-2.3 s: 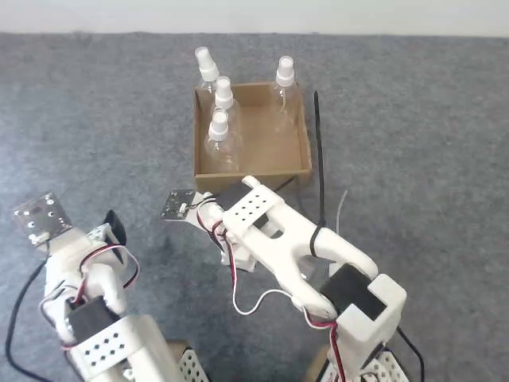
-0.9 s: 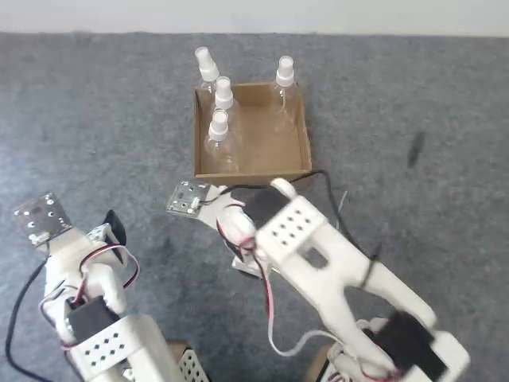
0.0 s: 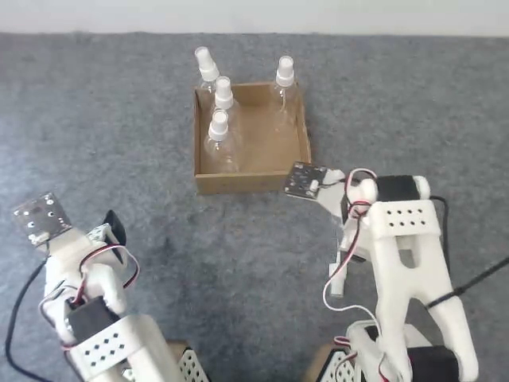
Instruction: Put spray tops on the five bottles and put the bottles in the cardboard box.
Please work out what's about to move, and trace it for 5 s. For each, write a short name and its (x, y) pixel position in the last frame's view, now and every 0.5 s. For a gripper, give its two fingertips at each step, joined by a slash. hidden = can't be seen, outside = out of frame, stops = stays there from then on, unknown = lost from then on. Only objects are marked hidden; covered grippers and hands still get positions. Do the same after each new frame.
white spray top with tube: (338, 263) (338, 265) (324, 271) (301, 282) (299, 302) stops
left gripper: (94, 228)/(111, 210) (94, 228)/(111, 210) (94, 228)/(111, 210) (94, 228)/(111, 210) (94, 228)/(111, 210) (94, 228)/(111, 210) (98, 228)/(116, 210) (103, 228)/(121, 210) (156, 237)/(176, 230) (221, 249)/(243, 255) (257, 269)/(275, 286)
right gripper: (358, 259)/(372, 225) (363, 268)/(378, 236) (351, 280)/(366, 249) (327, 293)/(342, 263) (310, 279)/(326, 247) (307, 271)/(331, 242) (346, 252)/(377, 237) (386, 234)/(423, 232) (399, 233)/(437, 238) (405, 237)/(443, 248) (414, 239)/(450, 255)

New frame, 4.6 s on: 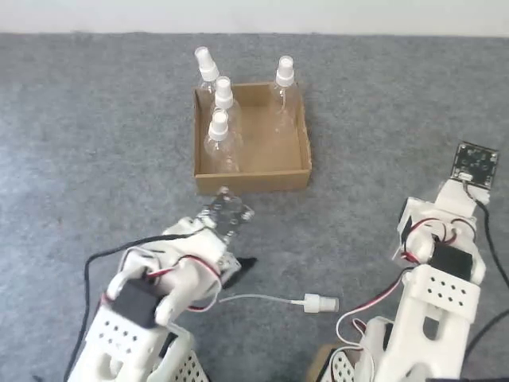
white spray top with tube: (299, 302) (299, 302) (299, 302) (298, 301) (297, 298) (295, 296) (286, 294) (280, 295) (272, 294) (255, 283) (240, 247)
left gripper: (234, 251)/(257, 259) (263, 273)/(279, 293) (287, 288)/(298, 315) (300, 290)/(309, 316) (305, 288)/(313, 311) (311, 286)/(318, 305) (308, 286)/(314, 302) (305, 287)/(309, 300) (298, 286)/(303, 299) (282, 272)/(287, 286) (256, 238)/(267, 248)
right gripper: (406, 237)/(444, 250) (416, 240)/(452, 256) (425, 241)/(459, 261) (429, 242)/(463, 263) (429, 242)/(462, 263) (429, 242)/(462, 263) (429, 242)/(462, 263) (429, 242)/(462, 263) (429, 242)/(462, 263) (422, 239)/(456, 258) (390, 223)/(427, 232)

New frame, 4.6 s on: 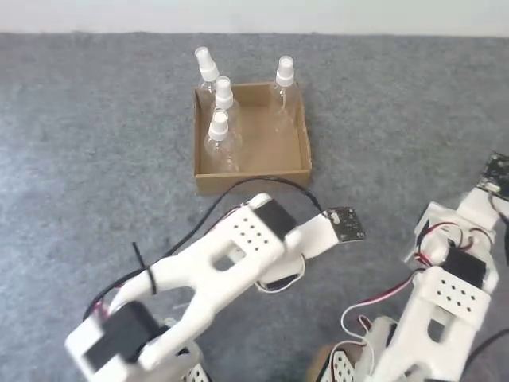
clear plastic bottle: hidden hidden (352, 195) (326, 197) (282, 201) (261, 215) (245, 231) stops
white spray top with tube: (251, 280) (237, 239) (223, 198) (188, 165) (139, 137) (126, 142) (122, 155) (141, 170) (145, 173) (168, 181) (187, 180)
left gripper: (278, 268)/(283, 283) (251, 231)/(263, 239) (223, 194)/(243, 196) (179, 160)/(203, 158) (125, 128)/(149, 122) (109, 134)/(136, 126) (103, 149)/(133, 141) (119, 167)/(152, 160) (123, 170)/(156, 163) (147, 174)/(180, 171) (166, 170)/(199, 170)
right gripper: (420, 239)/(455, 257) (382, 220)/(420, 226) (344, 200)/(386, 194) (301, 194)/(341, 177) (253, 197)/(288, 170) (230, 212)/(260, 182) (214, 231)/(238, 198) stops

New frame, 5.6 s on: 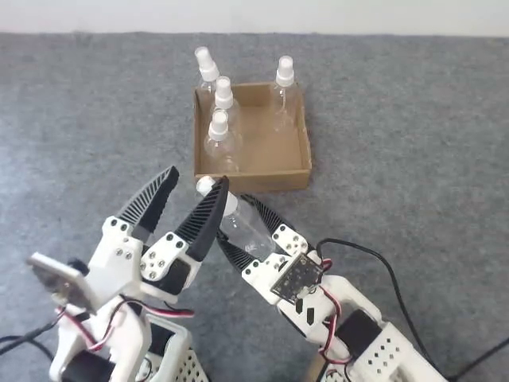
clear plastic bottle: (247, 228) (247, 228) (244, 231) (243, 233) (244, 231) (245, 230) (248, 228) (249, 224) (251, 222) (264, 213) (277, 200)
white spray top with tube: (222, 201) (222, 201) (220, 205) (224, 206) (222, 204) (231, 205) (242, 214) (244, 209) (246, 207) (259, 198) (274, 185)
left gripper: (174, 166)/(226, 177) (120, 158)/(154, 153) (137, 162)/(156, 155) (182, 166)/(204, 167) (168, 164)/(188, 164) (193, 176)/(213, 179) (197, 180)/(218, 184) (151, 173)/(172, 172) (121, 181)/(140, 177) (119, 194)/(138, 190) (122, 205)/(141, 202)
right gripper: (217, 228)/(241, 195) (217, 228)/(241, 195) (214, 231)/(238, 198) (212, 232)/(235, 200) (214, 230)/(237, 198) (216, 228)/(240, 196) (217, 227)/(242, 195) (222, 223)/(248, 192) (225, 221)/(252, 190) (238, 211)/(266, 183) (251, 197)/(284, 172)

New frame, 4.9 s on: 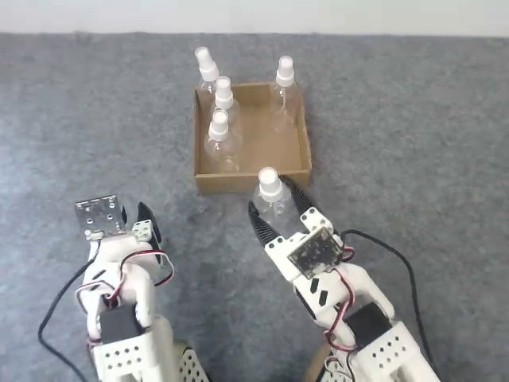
clear plastic bottle: (276, 205) (282, 180) (284, 152) (283, 128) (284, 130) (292, 130) (293, 129) (294, 129) (292, 135) (291, 138) (292, 140)
white spray top with tube: (271, 189) (286, 169) (288, 137) (283, 104) (283, 105) (292, 103) (295, 102) (298, 101) (294, 107) (292, 112) (292, 113)
right gripper: (251, 201)/(281, 176) (254, 180)/(297, 155) (257, 148)/(300, 126) (260, 119)/(296, 100) (263, 123)/(296, 105) (272, 124)/(306, 110) (273, 125)/(308, 111) (273, 125)/(309, 112) (271, 130)/(310, 116) (271, 135)/(312, 119) (273, 138)/(313, 123)

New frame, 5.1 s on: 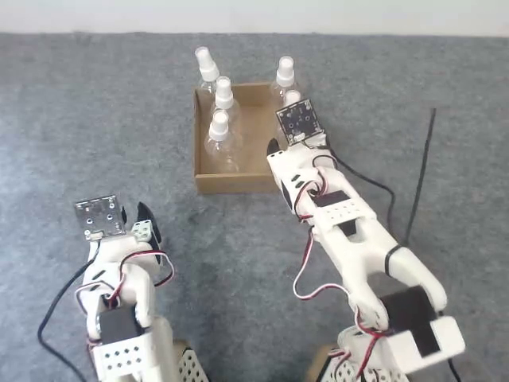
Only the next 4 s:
right gripper: (274, 138)/(313, 124) (278, 146)/(314, 131) (282, 150)/(315, 137) (288, 151)/(314, 141) (294, 152)/(315, 145) (301, 156)/(316, 150) (314, 157)/(325, 153) (341, 163)/(352, 160) (364, 171)/(375, 170)

